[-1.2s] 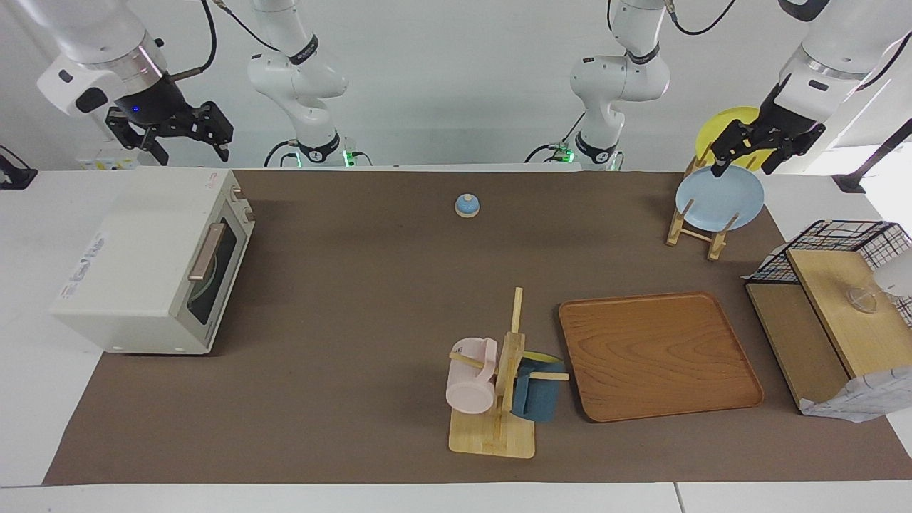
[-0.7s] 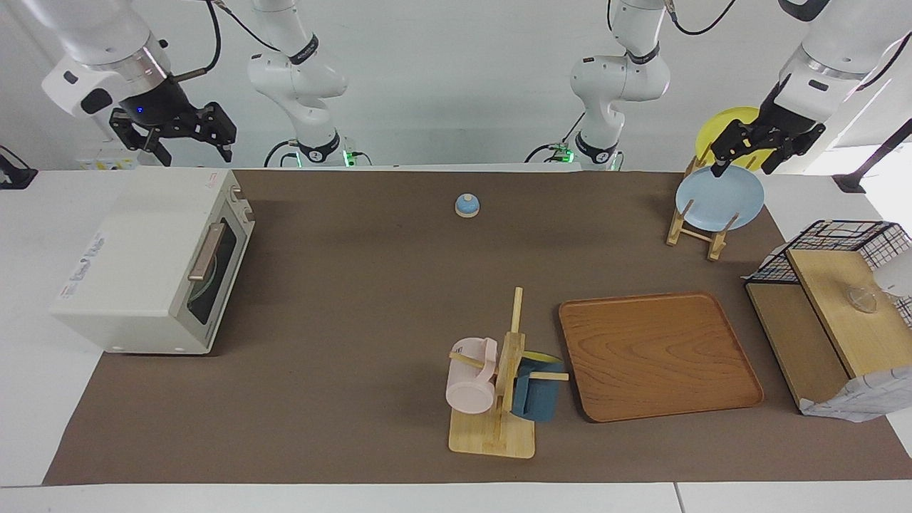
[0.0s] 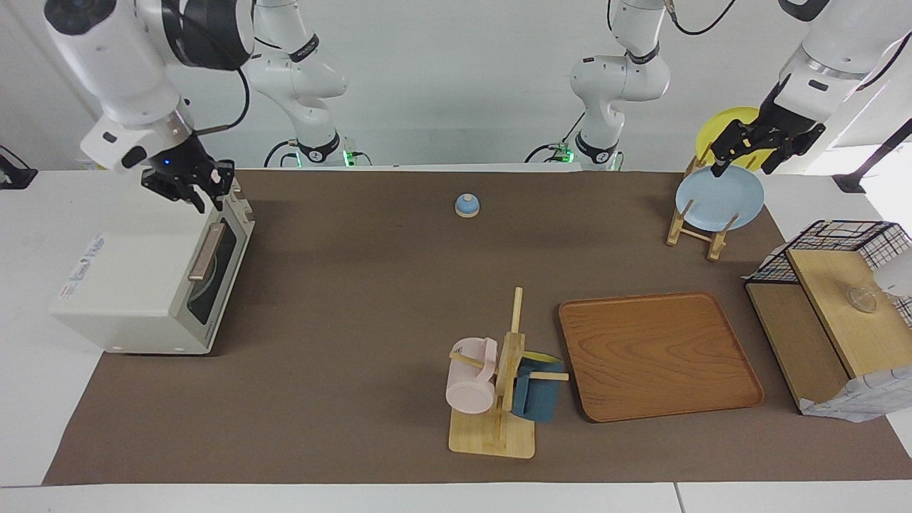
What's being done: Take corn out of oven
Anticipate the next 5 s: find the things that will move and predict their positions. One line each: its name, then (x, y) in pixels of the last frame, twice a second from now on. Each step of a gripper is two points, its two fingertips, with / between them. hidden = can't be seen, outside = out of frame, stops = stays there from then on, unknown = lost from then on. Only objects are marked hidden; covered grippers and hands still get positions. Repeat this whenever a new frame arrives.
toaster oven door: (217, 271) (217, 271) (218, 271) (241, 281) (259, 289) stops
pale green plate: hidden hidden hidden hidden (211, 275) (214, 277) (215, 278) (215, 278) (240, 281) (381, 257) (445, 265)
yellow corn cob: hidden hidden hidden hidden (208, 274) (211, 275) (212, 277) (212, 278) (238, 278) (382, 255) (447, 264)
robot's right gripper: (202, 214)/(219, 212) (215, 240)/(216, 240) (213, 246)/(213, 246) (268, 272)/(269, 272) (301, 309)/(302, 309) (300, 299)/(321, 295) (246, 275)/(273, 274) (247, 279)/(265, 278) (277, 267)/(278, 267) (423, 242)/(424, 242) (511, 267)/(513, 267)

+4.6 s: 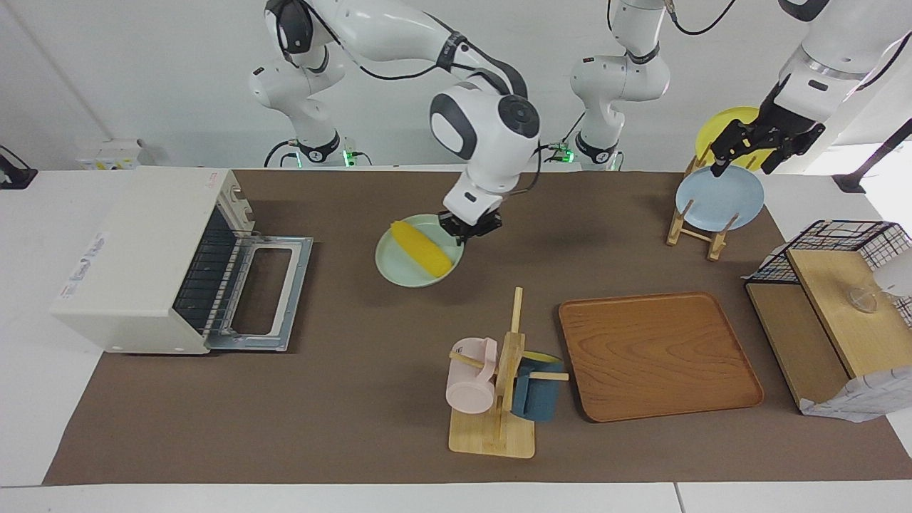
toaster oven door: (261, 292) (261, 292) (261, 292) (261, 292) (261, 292) (256, 289) (230, 273) (217, 271) stops
pale green plate: (419, 251) (452, 269) (480, 285) stops
yellow corn cob: (420, 249) (455, 268) (484, 284) (484, 284) (484, 284) (484, 284) (502, 285) (628, 316) (641, 331) (648, 339) (648, 339)
robot's left gripper: (718, 173)/(765, 170) (718, 173)/(765, 170) (723, 170)/(767, 165) (585, 235)/(620, 224) (500, 274)/(532, 260) (469, 292)/(496, 278) (490, 290)/(508, 280) (621, 328)/(643, 323) (635, 335)/(673, 331) (701, 219)/(745, 216) (703, 172)/(750, 170)
robot's right gripper: (459, 244)/(460, 244) (514, 272)/(517, 272) (490, 272)/(524, 272) (348, 291)/(373, 289) (319, 296)/(320, 296) (300, 297)/(301, 297) (255, 269)/(257, 269) (204, 252)/(230, 248) (172, 193)/(227, 185) (173, 160)/(229, 154) (170, 162)/(226, 157)

